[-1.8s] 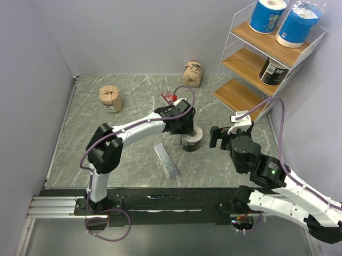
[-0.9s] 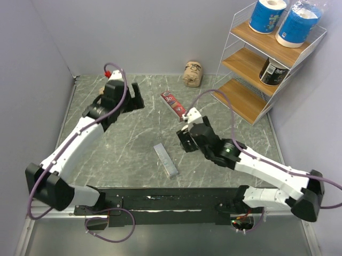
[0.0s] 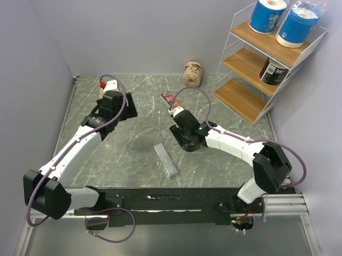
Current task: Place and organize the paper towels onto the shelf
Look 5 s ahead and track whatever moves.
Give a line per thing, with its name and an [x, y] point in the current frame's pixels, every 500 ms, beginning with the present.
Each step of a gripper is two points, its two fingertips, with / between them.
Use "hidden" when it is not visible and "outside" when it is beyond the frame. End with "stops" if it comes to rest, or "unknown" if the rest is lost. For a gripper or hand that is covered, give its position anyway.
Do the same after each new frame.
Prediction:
black-wrapped paper roll: [191, 139] [191, 139] hidden [230, 74] [232, 65] [234, 58] [239, 57] [247, 59] stops
robot's right gripper: [181, 140]/[190, 134] [183, 140]/[189, 135] [194, 111]/[199, 105] [219, 80]/[225, 74] [222, 68]/[227, 63] [222, 65]/[227, 59] [224, 62]/[230, 55] [235, 57]/[243, 48] [233, 56]/[242, 46] [231, 56]/[236, 50] [235, 57]/[239, 52]

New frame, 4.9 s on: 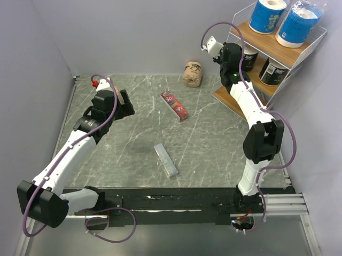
robot's left gripper: [114, 111]/[132, 106] [114, 111]/[132, 106] [110, 110]/[128, 105] [88, 107]/[101, 95] [94, 105]/[106, 94] [99, 106]/[109, 97] [100, 105]/[111, 96] [99, 84]/[114, 80] [109, 89]/[123, 87] [111, 95]/[124, 94] [113, 95]/[122, 95]
robot's right gripper: [234, 57]/[238, 52] [236, 56]/[240, 51] [202, 73]/[210, 64] [170, 119]/[186, 105] [178, 127]/[195, 115] [177, 129]/[194, 117] [176, 130]/[192, 118] [176, 131]/[193, 119] [178, 131]/[195, 119] stops

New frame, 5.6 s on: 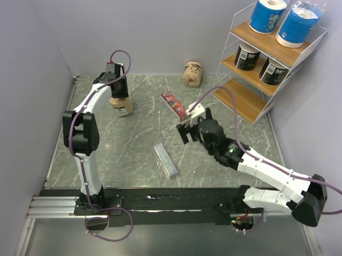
brown-wrapped paper roll: [121, 103] [148, 100] [162, 108] [165, 111] [165, 115] [166, 128] [167, 136] [169, 137] stops
robot's left gripper: [123, 96]/[127, 96] [143, 95]/[146, 93] [153, 103]/[154, 101] [156, 105]/[157, 103] [157, 105]/[157, 103] [151, 123]/[158, 116] [138, 121]/[149, 116] [145, 125]/[155, 122] [150, 131]/[159, 128] stops
robot's right gripper: [181, 128]/[199, 118] [181, 116]/[198, 113] [174, 117]/[181, 117] [174, 115]/[179, 116] [175, 116]/[182, 118] [174, 121]/[183, 124] [172, 129]/[182, 131] [176, 135]/[185, 137] [175, 138]/[183, 142] [172, 137]/[178, 140] [175, 136]/[177, 138]

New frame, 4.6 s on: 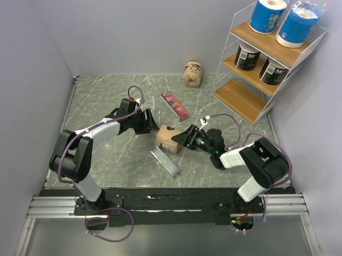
brown-wrapped paper roll: [169, 139] [170, 137] [193, 119] [222, 106] [244, 100] [250, 99] [254, 98] stops
robot's left gripper: [150, 132]/[159, 129] [146, 121]/[158, 118] [128, 100]/[143, 98] [125, 101]/[141, 99] [126, 101]/[143, 100] stops
robot's right gripper: [172, 137]/[178, 140] [175, 136]/[178, 137] [189, 121]/[194, 120] [218, 109]/[223, 106] [237, 107]/[242, 103] [242, 105]/[246, 101] [245, 100]/[253, 93] [239, 98]/[243, 94] [242, 102]/[246, 98] [226, 98]/[230, 93] [201, 83]/[208, 75]

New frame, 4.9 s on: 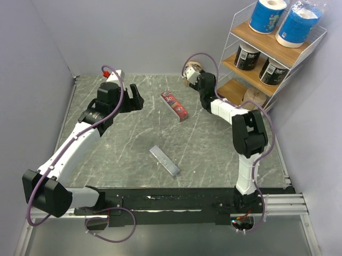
brown-wrapped paper roll: [193, 74] [193, 74] [193, 74] [193, 74] [195, 76] [194, 101] [202, 127] [210, 137] stops
robot's right gripper: [204, 84]/[210, 77] [195, 85]/[202, 75] [191, 79]/[198, 69] [192, 77]/[196, 70] [195, 79]/[198, 74] [192, 105]/[197, 100] [204, 128]/[210, 124] [212, 138]/[222, 134] [205, 136]/[218, 131] [201, 138]/[213, 133] [202, 138]/[211, 133]

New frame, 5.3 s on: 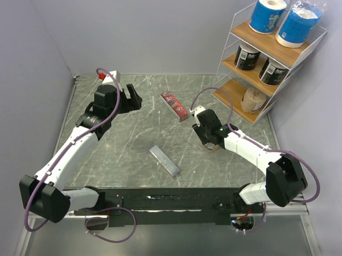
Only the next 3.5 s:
brown-wrapped paper roll: [211, 138] [224, 107] [231, 91] [234, 90] [235, 88] stops
robot's right gripper: [204, 138]/[211, 133] [214, 113]/[220, 108] [222, 95]/[227, 90] [222, 92]/[226, 86] [226, 85]/[229, 80] [224, 85]/[230, 75] [206, 93]/[216, 81] [190, 114]/[208, 108]

